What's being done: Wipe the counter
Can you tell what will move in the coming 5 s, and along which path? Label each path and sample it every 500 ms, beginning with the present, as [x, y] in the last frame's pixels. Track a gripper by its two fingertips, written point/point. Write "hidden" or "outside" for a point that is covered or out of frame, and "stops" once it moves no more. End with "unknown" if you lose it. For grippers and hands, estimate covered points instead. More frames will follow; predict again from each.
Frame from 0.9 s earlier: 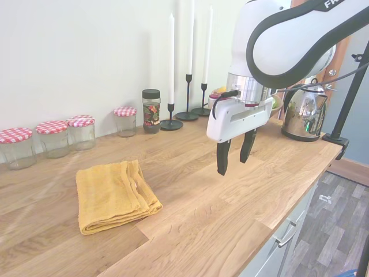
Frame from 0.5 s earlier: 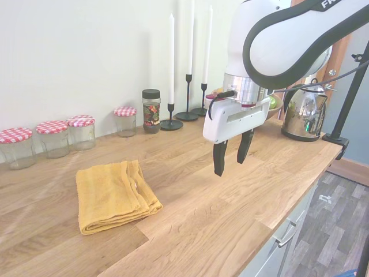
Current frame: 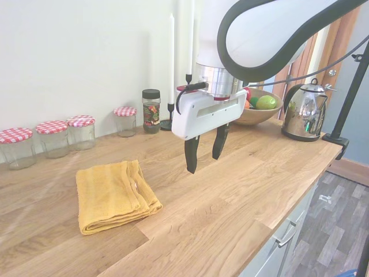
folded yellow towel: [114, 196] [114, 196] [114, 196] [114, 196] [117, 195] [120, 193] [123, 191] [125, 190] [127, 189] [166, 172] [203, 157]
robot gripper: [192, 173]/[216, 159] [165, 174]/[190, 159] [142, 182]/[169, 164] [139, 194]/[164, 175] [142, 192]/[163, 176] [145, 189]/[161, 178] [149, 185]/[160, 180] [153, 184]/[158, 181] [156, 182]/[160, 179] [190, 166]/[194, 164] [224, 153]/[228, 151]

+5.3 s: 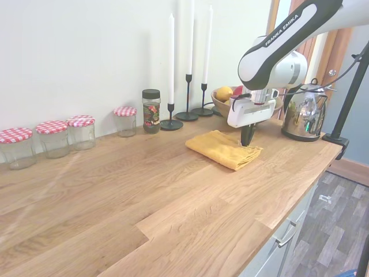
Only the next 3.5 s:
folded yellow towel: [224, 149] [206, 157] [187, 165] [166, 176] [135, 194] [115, 206] [106, 211] [104, 212]
robot gripper: [244, 147]/[247, 145] [228, 155]/[231, 153] [212, 163]/[215, 161] [193, 173]/[196, 171] [166, 189]/[170, 187] [149, 198]/[153, 195] [141, 202]/[146, 199] [140, 203]/[148, 197]

